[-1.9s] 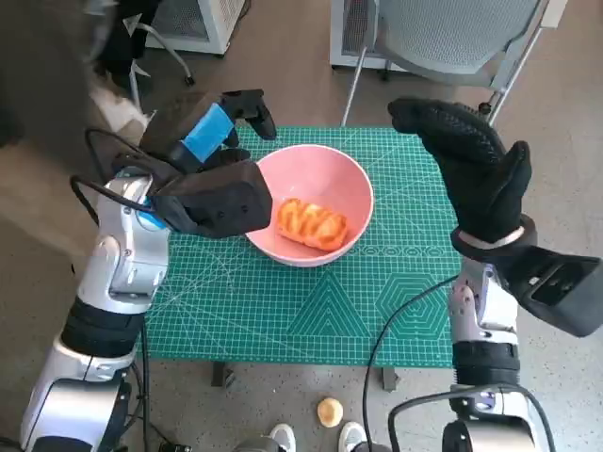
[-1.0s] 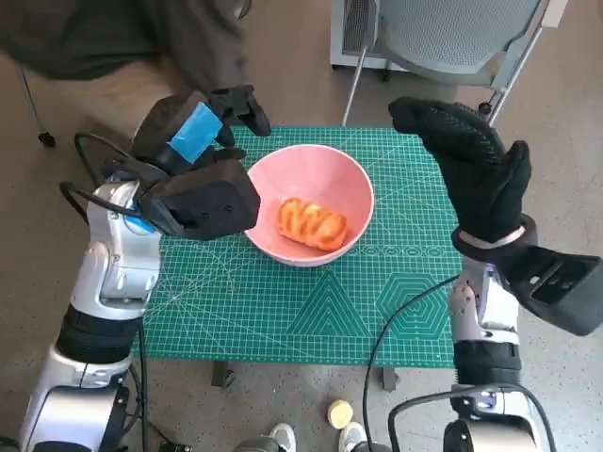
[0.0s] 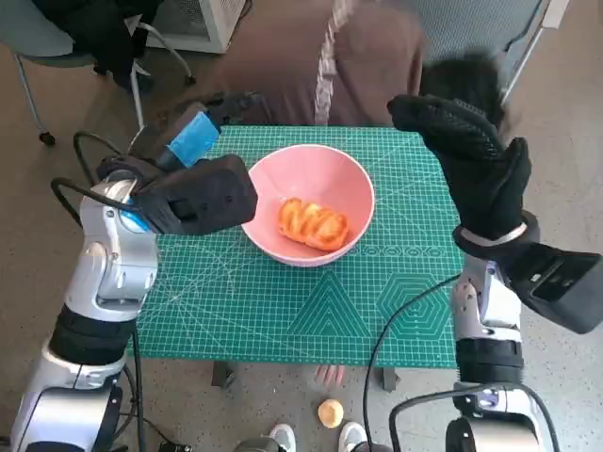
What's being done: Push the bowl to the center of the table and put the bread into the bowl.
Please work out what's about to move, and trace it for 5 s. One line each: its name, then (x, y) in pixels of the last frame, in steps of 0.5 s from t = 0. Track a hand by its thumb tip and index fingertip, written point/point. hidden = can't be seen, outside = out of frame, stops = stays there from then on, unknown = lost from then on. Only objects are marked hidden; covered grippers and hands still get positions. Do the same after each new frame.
small round bread bun: (330, 412) hidden hidden hidden hidden hidden (356, 58) (241, 78) (186, 202) (179, 240) (179, 239)
left robot hand: (226, 162)/(262, 100) (222, 165)/(256, 96) (218, 168)/(250, 92) (217, 169)/(247, 88) (216, 169)/(243, 88) (209, 172)/(237, 91) (199, 175)/(228, 93) (189, 176)/(218, 94) (182, 180)/(212, 100) (176, 186)/(205, 108) (166, 193)/(194, 115)
right robot hand: (520, 139)/(390, 105) (520, 139)/(389, 104) (519, 138)/(389, 103) (519, 137)/(388, 103) (519, 137)/(388, 103) (518, 137)/(387, 105) (516, 137)/(384, 106) (512, 137)/(380, 108) (510, 137)/(377, 109) stops
human hand on the left: (347, 360)/(339, 383) (346, 360)/(340, 386) (345, 360)/(341, 388) outside outside outside (366, 39)/(368, 70) (252, 54)/(245, 85) (200, 188)/(179, 221) (186, 233)/(170, 269) (140, 202)/(127, 235)
human hand on the right: outside outside outside outside outside outside outside (273, 24)/(278, 60) (239, 19)/(253, 45) (186, 9)/(202, 26) (128, 7)/(143, 21)

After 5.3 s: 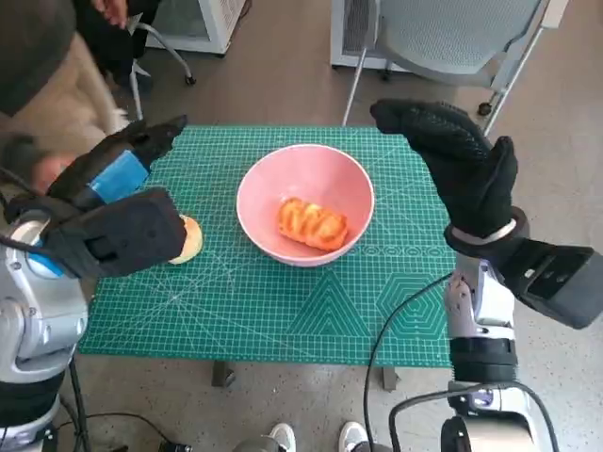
left robot hand: (158, 198)/(186, 119) (158, 212)/(185, 138) (165, 251)/(190, 185) (171, 272)/(185, 198) (170, 268)/(182, 197) (170, 264)/(178, 197) (171, 261)/(179, 196) (173, 261)/(181, 193) (176, 265)/(186, 198) (177, 262)/(188, 198) (177, 257)/(191, 197)
right robot hand: (505, 137)/(373, 110) (504, 138)/(372, 110) (504, 139)/(373, 110) (506, 139)/(375, 111) (512, 141)/(379, 113) (519, 143)/(383, 114) (524, 145)/(388, 116) (529, 147)/(394, 117) (531, 149)/(395, 118) stops
human hand on the right: (100, 8)/(116, 24) (64, 41)/(81, 59) outside outside outside outside outside outside outside outside outside

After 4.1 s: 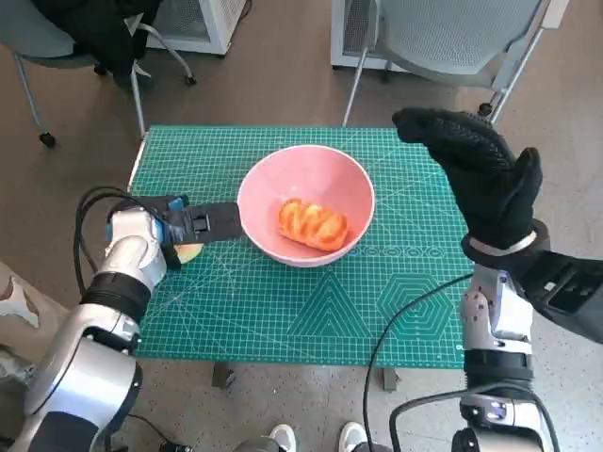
small round bread bun: (179, 239) (180, 235) (182, 231) (183, 227) (180, 229) (177, 216) (189, 178) (213, 138) (253, 142) (276, 159) (300, 176)
left robot hand: (177, 266)/(187, 200) (177, 261)/(189, 198) (177, 256)/(191, 197) (177, 250)/(193, 195) (174, 250)/(190, 192) (172, 238)/(184, 181) (183, 203)/(193, 143) (206, 169)/(218, 101) (242, 173)/(269, 109) (264, 185)/(295, 126) (285, 197)/(321, 142)

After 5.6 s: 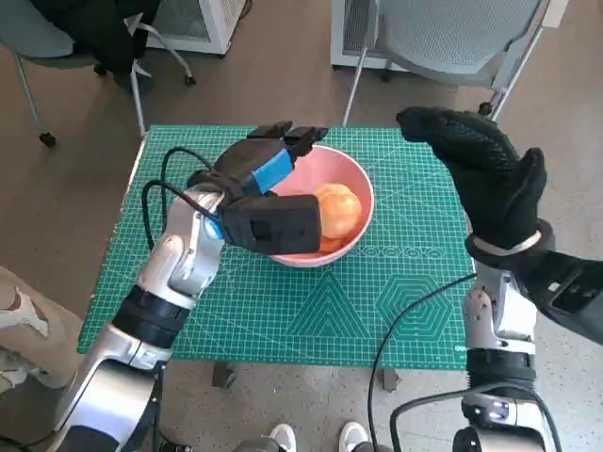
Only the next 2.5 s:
small round bread bun: (334, 211) (318, 193) (312, 190) stops
left robot hand: (294, 202)/(327, 131) (296, 191)/(298, 93) (265, 165)/(240, 64) (234, 168)/(218, 60) (211, 172)/(203, 58) (215, 176)/(210, 62)
right robot hand: (535, 149)/(399, 117) (526, 149)/(391, 117) (516, 145)/(381, 113) (500, 138)/(365, 104) (486, 132)/(353, 97) (481, 131)/(351, 95)

